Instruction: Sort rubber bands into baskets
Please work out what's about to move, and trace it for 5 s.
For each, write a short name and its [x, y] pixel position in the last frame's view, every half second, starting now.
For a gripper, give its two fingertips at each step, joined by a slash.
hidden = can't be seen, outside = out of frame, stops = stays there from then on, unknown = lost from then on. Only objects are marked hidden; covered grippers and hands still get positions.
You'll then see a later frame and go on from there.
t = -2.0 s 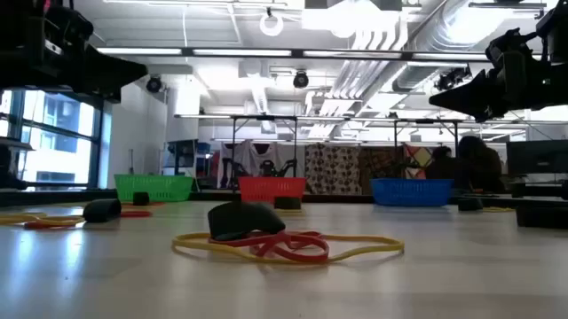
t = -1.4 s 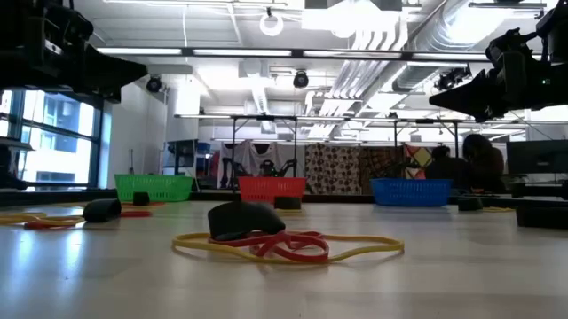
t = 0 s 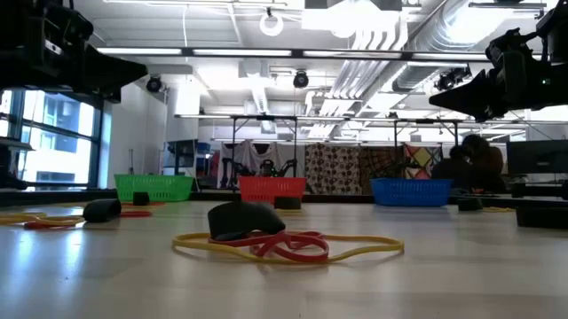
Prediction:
robot's left gripper: [148, 71]/[148, 71] [148, 71]/[148, 71] [149, 71]/[149, 71] [145, 51]/[145, 51] [147, 66]/[147, 66] [153, 84]/[153, 84] [164, 98]/[164, 98] [152, 91]/[152, 91] [127, 88]/[127, 88] [46, 90]/[46, 90] outside

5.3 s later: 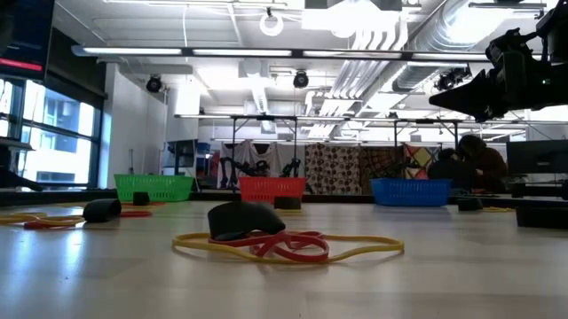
red rubber band: hidden hidden hidden hidden hidden hidden [28, 115] [123, 107] [194, 125] [209, 146] [185, 154]
robot's left gripper: outside outside outside outside outside outside outside [126, 28]/[126, 28] [198, 74]/[198, 74] [210, 104]/[210, 104] [186, 116]/[186, 116]

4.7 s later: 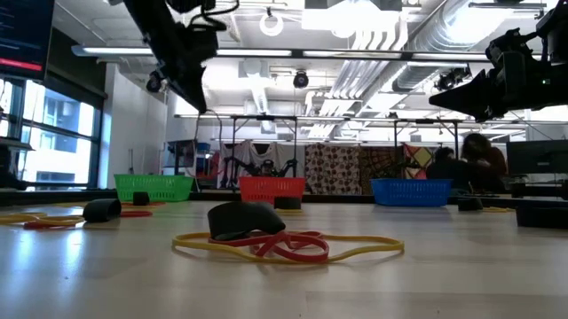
red rubber band: [206, 152] [178, 155] [174, 158] [166, 172] [162, 181] hidden hidden hidden hidden hidden hidden
robot's left gripper: [202, 112]/[202, 112] [178, 118]/[178, 118] [169, 128]/[169, 128] [160, 154]/[160, 154] [154, 173]/[154, 173] [151, 187]/[151, 187] [155, 185]/[157, 186] [166, 171]/[171, 172] [189, 139]/[190, 140] [213, 99]/[213, 98] [217, 51]/[217, 50]

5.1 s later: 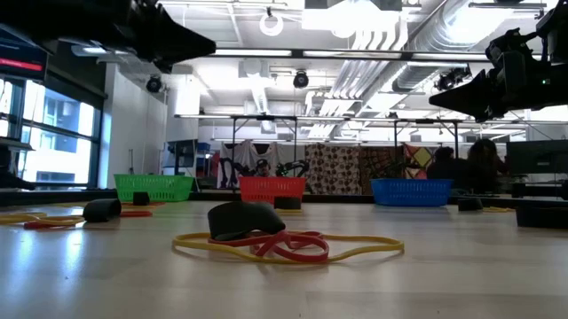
robot's left gripper: [216, 46]/[216, 45] [216, 60]/[216, 59] [223, 60]/[223, 60] [206, 61]/[206, 61] [206, 60]/[206, 60] [206, 60]/[206, 60] [206, 63]/[206, 63] [205, 71]/[205, 71] [183, 66]/[183, 66] [198, 88]/[198, 88] [217, 85]/[217, 85]
robot's right gripper: [431, 102]/[431, 102] [431, 102]/[431, 102] [435, 61]/[435, 61] [428, 66]/[428, 66] [458, 56]/[452, 63] outside/[549, 93] outside outside outside outside outside

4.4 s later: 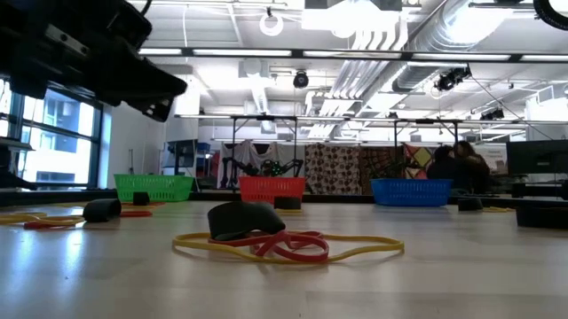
wide black rubber band: hidden hidden hidden hidden hidden hidden hidden hidden hidden [558, 85] [396, 125]
robot's left gripper: [188, 87]/[188, 87] [217, 92]/[217, 92] [222, 81]/[222, 81] [222, 83]/[222, 82] [223, 84]/[223, 84] [224, 84]/[223, 84] [224, 84]/[224, 84] [223, 86]/[223, 86] [223, 87]/[223, 87] [230, 90]/[230, 90] [232, 94]/[232, 94]
robot's right gripper: outside outside outside outside outside outside outside outside outside outside [392, 138]/[392, 138]

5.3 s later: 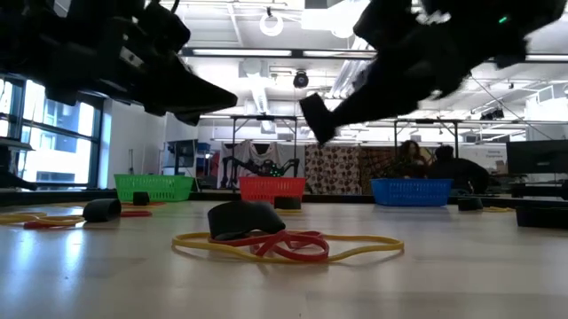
wide black rubber band: [317, 118] [297, 119] [283, 133] [282, 163] [288, 180] hidden hidden hidden hidden hidden hidden
robot's left gripper: [238, 103]/[238, 103] [249, 111]/[249, 111] [250, 113]/[250, 113] [250, 114]/[250, 114] stops
robot's right gripper: [319, 122]/[319, 122] [288, 108]/[288, 108] [277, 133]/[277, 133] [274, 160]/[274, 160] [280, 185]/[280, 185] [285, 190]/[285, 190] [283, 195]/[283, 195] [271, 176]/[277, 178] [255, 144]/[255, 144] [240, 139]/[240, 139] [231, 132]/[231, 132]

